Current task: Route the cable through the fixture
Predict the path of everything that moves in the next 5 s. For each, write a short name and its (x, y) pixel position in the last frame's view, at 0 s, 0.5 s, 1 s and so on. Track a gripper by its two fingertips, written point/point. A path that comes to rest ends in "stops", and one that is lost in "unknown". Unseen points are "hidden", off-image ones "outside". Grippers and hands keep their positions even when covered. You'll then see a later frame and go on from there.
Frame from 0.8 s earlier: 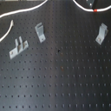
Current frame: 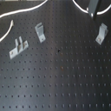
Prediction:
white cable with red marker: (90, 13) (89, 15) (89, 16) (89, 16) (89, 16) (90, 14) (90, 13) (93, 10) (93, 9) (93, 9) (93, 12)
robot gripper: outside outside outside outside (109, 21)/(109, 19) (108, 20)/(109, 18) (107, 17)/(109, 16) (101, 19)/(103, 18) (99, 19)/(102, 18) (99, 20)/(101, 19) (96, 21)/(98, 20)

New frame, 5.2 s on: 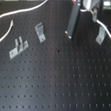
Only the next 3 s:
white cable with red marker: (93, 13) (91, 14) (92, 14) (91, 14) (90, 15) (88, 16) (88, 17)
robot gripper: (94, 21)/(97, 20) (93, 22)/(95, 21) (94, 22)/(96, 21) (92, 21)/(94, 20) (90, 20)/(92, 19) (87, 19)/(89, 18) (87, 20)/(89, 19)

